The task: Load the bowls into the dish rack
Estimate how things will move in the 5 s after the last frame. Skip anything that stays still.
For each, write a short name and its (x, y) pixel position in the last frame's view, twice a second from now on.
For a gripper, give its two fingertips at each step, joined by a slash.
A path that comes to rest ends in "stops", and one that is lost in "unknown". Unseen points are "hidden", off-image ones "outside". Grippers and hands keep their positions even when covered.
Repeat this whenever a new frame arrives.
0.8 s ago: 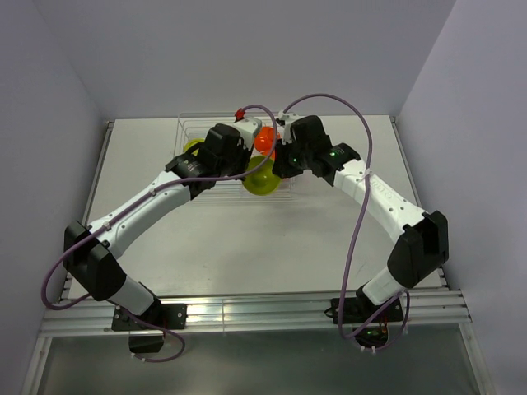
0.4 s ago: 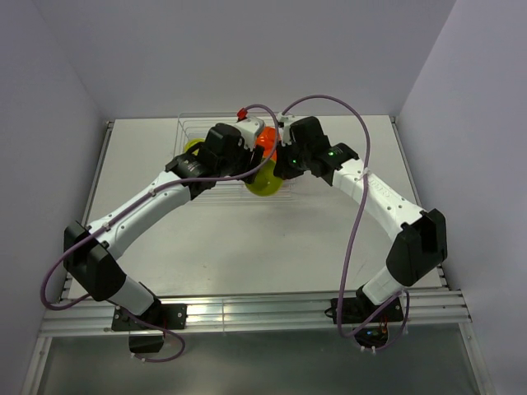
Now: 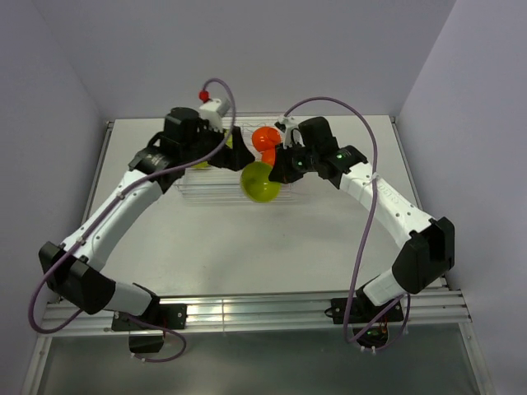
round lime-green bowl: (260, 182) (256, 176) (259, 173) (261, 170) (262, 169) (261, 169) (261, 168) (261, 168) (248, 170) (225, 160) (196, 156)
robot's left gripper: (233, 151)/(255, 158) (230, 155)/(243, 153) (232, 164)/(244, 160) (238, 173)/(248, 168) (245, 176)/(253, 171) (245, 175)/(253, 170) (245, 174)/(252, 169) (245, 174)/(252, 170) (235, 178)/(245, 173) (211, 163)/(227, 159) (184, 157)/(205, 155)
robot's right gripper: (271, 177)/(271, 177) (263, 170)/(263, 170) (266, 163)/(266, 162) (268, 162)/(268, 161) (267, 162)/(268, 161) (267, 161)/(267, 161) (267, 160)/(268, 160) (261, 165)/(269, 159) (256, 169)/(275, 154) (265, 164)/(285, 150) (267, 166)/(287, 152)

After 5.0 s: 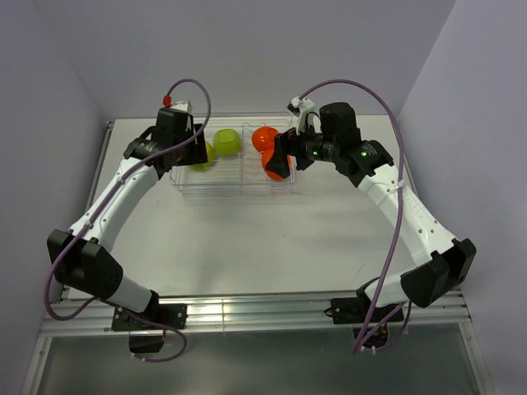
round lime-green bowl: (196, 156) (196, 159) (196, 163) (195, 166) (196, 169) (197, 170) (197, 170) (198, 171) (197, 180) stops
robot's left gripper: (184, 157)/(205, 155) (180, 156)/(202, 157) (184, 160)/(205, 165) (185, 165)/(204, 171) (185, 169)/(204, 176) (187, 168)/(205, 175) (187, 168)/(205, 176) (189, 170)/(210, 179) (191, 170)/(214, 179) (197, 168)/(223, 178) (205, 140)/(232, 148)
robot's right gripper: (267, 166)/(287, 152) (267, 166)/(287, 152) (267, 166)/(289, 153) (268, 169)/(289, 156) (269, 171)/(291, 159) (272, 170)/(293, 158) (272, 170)/(294, 158) (272, 170)/(293, 158) (272, 171)/(294, 159) (276, 172)/(297, 159) (303, 156)/(325, 149)

